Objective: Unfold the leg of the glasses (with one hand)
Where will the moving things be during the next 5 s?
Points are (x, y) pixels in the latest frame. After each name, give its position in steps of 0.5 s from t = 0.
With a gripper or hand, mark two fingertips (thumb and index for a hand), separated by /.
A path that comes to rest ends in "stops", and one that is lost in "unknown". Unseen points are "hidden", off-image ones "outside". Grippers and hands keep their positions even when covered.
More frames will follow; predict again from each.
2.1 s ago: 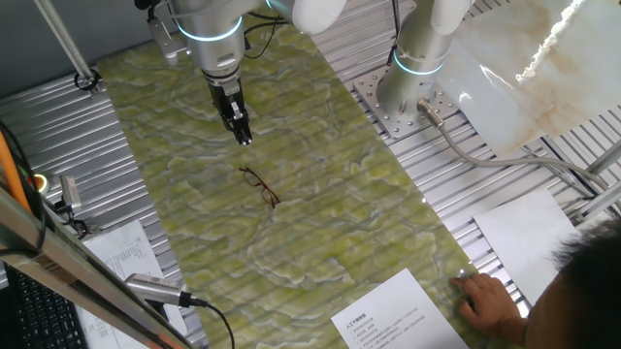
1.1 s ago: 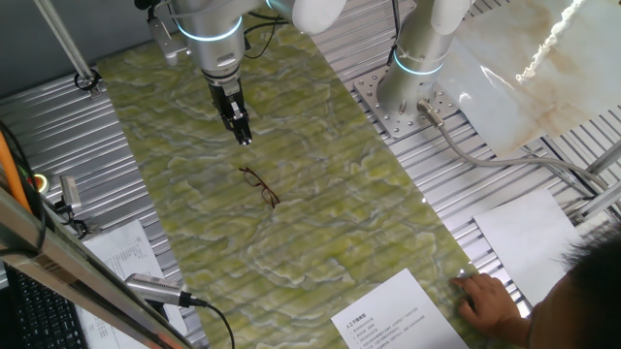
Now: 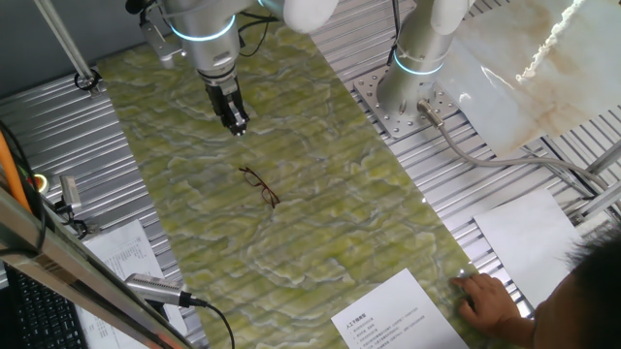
human hand: (463, 304)/(452, 280) (463, 304)/(452, 280) (463, 303)/(450, 283) (373, 220)/(360, 207) (301, 209)/(297, 200) (281, 207)/(282, 200) (277, 206)/(280, 200) (284, 209)/(275, 193) (284, 209)/(276, 194) (282, 208)/(278, 197) (279, 207)/(281, 200)
gripper: (239, 137)/(230, 125) (233, 132)/(233, 132) (234, 133)/(234, 133) (236, 141)/(236, 141) (235, 141)/(235, 141) (237, 146)/(237, 146) (240, 153)/(240, 153) (245, 163)/(245, 163) (247, 168)/(247, 168) (255, 174)/(255, 174) (263, 178)/(256, 180)

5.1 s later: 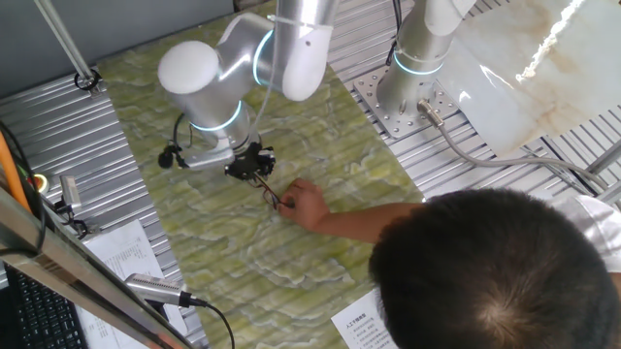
human hand: (278, 207)/(281, 201) (278, 207)/(281, 202) (279, 208)/(282, 202) (280, 210)/(282, 203) (281, 211)/(283, 204) (282, 212)/(284, 205) (283, 213)/(285, 206) (283, 213)/(286, 206) (284, 213)/(286, 207) (285, 214)/(287, 207) (303, 229)/(305, 221)

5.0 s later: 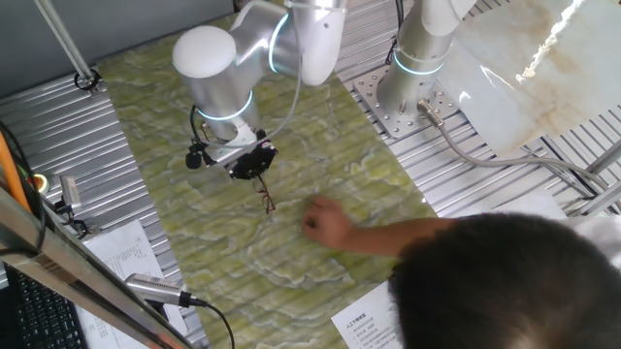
brown-framed glasses: (262, 190) (261, 191) (260, 192) (260, 192) (259, 192) (258, 193) (258, 195) (257, 196) (257, 196) (257, 200) (257, 205)
human hand: (303, 229)/(305, 221) (388, 240)/(390, 229) (406, 241)/(408, 231) stops

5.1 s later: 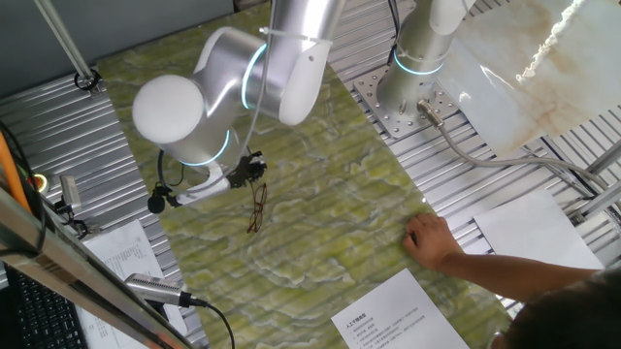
gripper: (253, 180)/(246, 183) (250, 171)/(242, 174) (243, 158)/(235, 161) (248, 157)/(246, 157) (259, 167)/(259, 167) (259, 172)/(259, 172) (256, 175)/(256, 175) (249, 181)/(249, 181) (243, 186)/(243, 186) (241, 190)/(241, 190) (240, 196)/(240, 196)

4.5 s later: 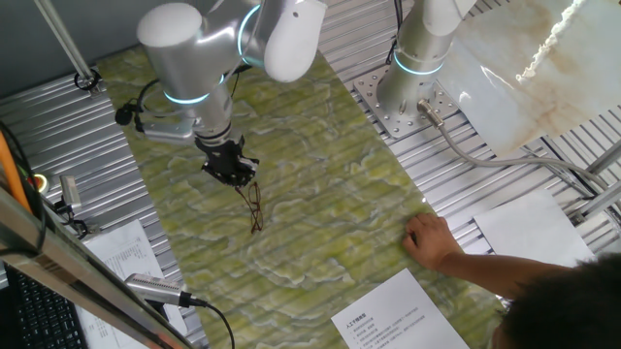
human hand: (406, 241)/(408, 231) (406, 241)/(408, 231) (406, 241)/(408, 231) (406, 241)/(408, 231) (406, 241)/(408, 231) (406, 241)/(408, 231) (406, 241)/(408, 231) (406, 241)/(408, 231) (406, 241)/(408, 231) (402, 240)/(404, 228) (306, 239)/(304, 229)
gripper: (241, 190)/(241, 190) (240, 196)/(240, 196) (238, 202)/(238, 202) (239, 202)/(239, 202) (238, 199)/(238, 199) (243, 188)/(243, 188) (251, 180)/(251, 180) (257, 180)/(252, 179) (258, 185)/(250, 184) (256, 190)/(248, 190) (254, 193)/(246, 192)

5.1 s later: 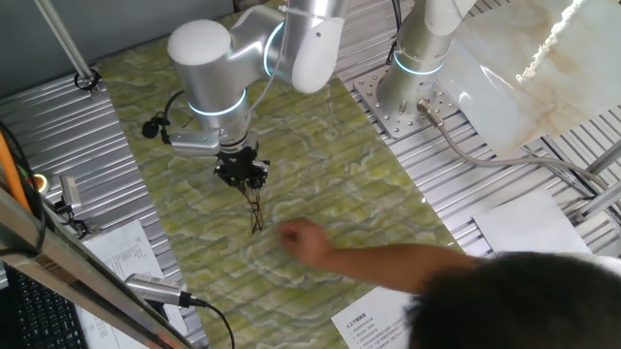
brown-framed glasses: (253, 207) (253, 207) (252, 207) (252, 208) (252, 208) (253, 211) (254, 213) (255, 215) (257, 216) stops
human hand: (282, 239)/(279, 230) (259, 233)/(261, 225) (258, 232)/(259, 224) (259, 232)/(260, 225) (260, 233)/(261, 226) (262, 234)/(263, 227) (264, 237)/(264, 230) (266, 238)/(266, 231) (268, 240)/(268, 232) stops
gripper: (254, 193)/(246, 192) (255, 195)/(247, 194) (255, 196)/(247, 196) (254, 200)/(246, 199) (254, 201)/(247, 200) (254, 202)/(246, 201) (247, 204)/(247, 204) (250, 206)/(250, 206) (258, 211)/(258, 211) (259, 213)/(259, 213) (266, 216)/(258, 216)

